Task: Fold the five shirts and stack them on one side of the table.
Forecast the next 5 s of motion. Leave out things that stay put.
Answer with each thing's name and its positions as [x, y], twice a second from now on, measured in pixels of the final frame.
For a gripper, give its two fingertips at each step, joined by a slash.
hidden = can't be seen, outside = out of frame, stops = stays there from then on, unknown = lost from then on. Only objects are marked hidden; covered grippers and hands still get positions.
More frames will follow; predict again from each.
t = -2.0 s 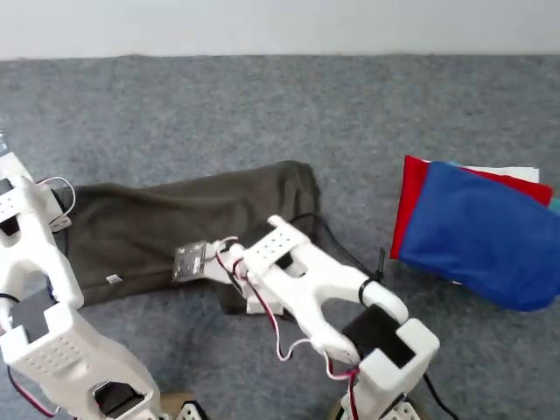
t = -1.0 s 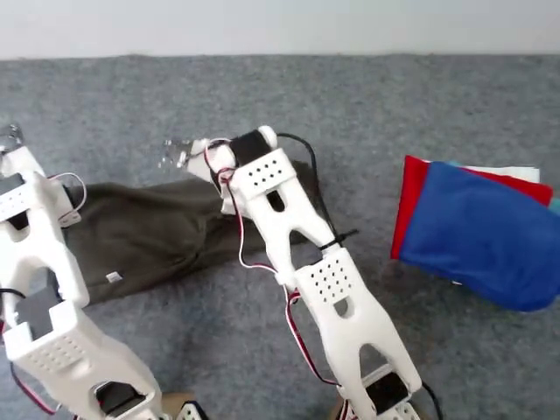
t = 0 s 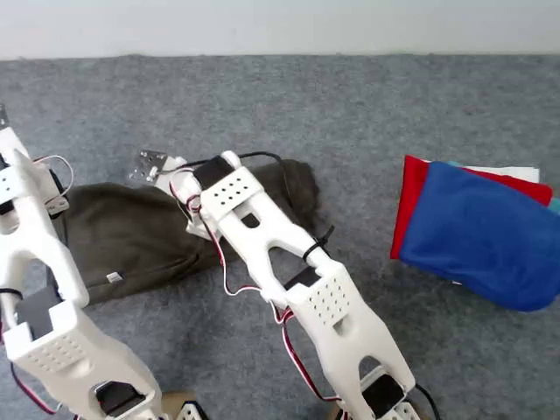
dark olive green shirt: [178, 228] [178, 228] [178, 228] [178, 228] [177, 228] [171, 227] [149, 229] [169, 224] [179, 221] [185, 219] [185, 218]
left gripper: [59, 208]/[44, 222] [73, 226]/[32, 229] [63, 235]/[24, 239] [61, 245]/[21, 249] [78, 253]/[40, 257] [65, 246]/[49, 253] [55, 227]/[43, 232] [142, 199]/[132, 201] [200, 191]/[189, 192] [208, 167]/[186, 169] [124, 159]/[100, 165]
right gripper: [201, 229]/[210, 219] [222, 198]/[233, 187] [223, 190]/[234, 179] [224, 184]/[235, 173] [224, 184]/[235, 173] [229, 180]/[240, 170] [255, 161]/[266, 151] [275, 150]/[286, 140] [285, 147]/[295, 137] [295, 146]/[305, 135] [250, 170]/[260, 160]

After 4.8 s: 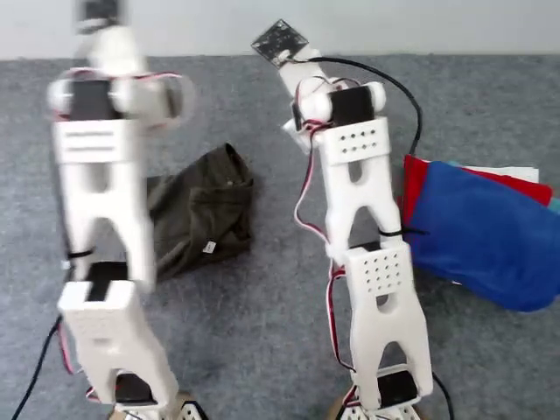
dark olive green shirt: [185, 218] [185, 218] [186, 218] [187, 219] [188, 219] [190, 219] [193, 220] [194, 220] stops
left gripper: [168, 140]/[130, 144] [96, 176]/[82, 182] [86, 189]/[74, 194] [85, 190]/[73, 195] [86, 191]/[75, 196] [87, 191]/[75, 196] [87, 191]/[75, 196] [87, 191]/[75, 196] [88, 186]/[75, 191] [101, 172]/[84, 178] [135, 198]/[120, 202]
right gripper: [301, 147]/[312, 136] [208, 197]/[218, 186] [197, 218]/[206, 208] [216, 215]/[225, 205] [213, 210]/[222, 200] [230, 213]/[238, 202] [261, 219]/[269, 206] [267, 212]/[276, 199] [226, 217]/[234, 205] [240, 233]/[248, 221] [242, 211]/[252, 199]

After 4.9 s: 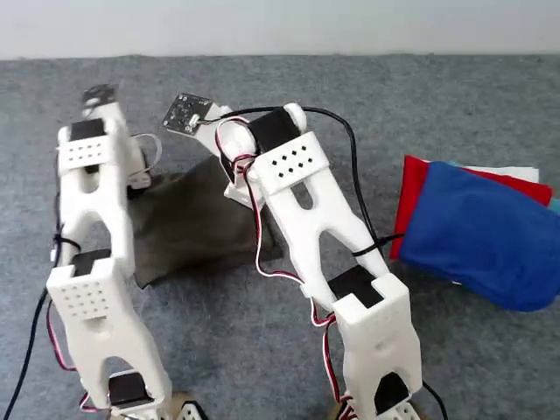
dark olive green shirt: [198, 221] [196, 221] [195, 222] [194, 222] [193, 223] [192, 223] [194, 221] [194, 220] [310, 207] [425, 194] [492, 196]
left gripper: [135, 196]/[119, 199] [135, 208]/[123, 212] [83, 206]/[70, 212] [32, 203]/[16, 212] [73, 200]/[49, 215] [114, 198]/[82, 219] [121, 221]/[108, 225] [132, 208]/[121, 213] [243, 192]/[232, 196] [355, 176]/[343, 178] [410, 152]/[390, 161]
right gripper: [242, 208]/[251, 196] [245, 222]/[254, 210] [241, 215]/[256, 204] [236, 208]/[259, 198] [229, 226]/[253, 218] [222, 243]/[247, 238] [231, 240]/[243, 236] [233, 240]/[244, 236] [347, 234]/[359, 232] [462, 228]/[474, 227] [536, 227]/[547, 227]

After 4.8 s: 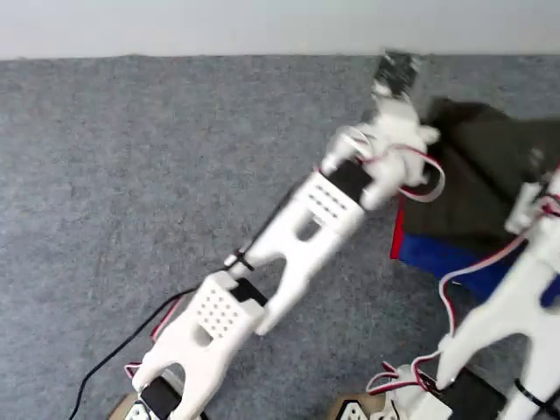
dark olive green shirt: [494, 186] [489, 213] [486, 230] [486, 233] stops
left gripper: [422, 166]/[409, 168] [392, 131]/[360, 150] [308, 116]/[268, 137] [154, 130]/[127, 139] [73, 143]/[53, 156] [81, 174]/[60, 187] [104, 213]/[82, 226] [128, 230]/[105, 243] [143, 249]/[121, 259] [156, 266]/[136, 271] [163, 276]/[145, 278]
right gripper: [530, 224]/[543, 224] [544, 231]/[553, 232] [538, 225]/[546, 227] [507, 207]/[520, 211] [483, 205]/[503, 209] [453, 215]/[478, 216] [425, 234]/[446, 233] [392, 260]/[411, 258] [373, 279]/[390, 276] [367, 287]/[384, 284] [364, 292]/[380, 289]

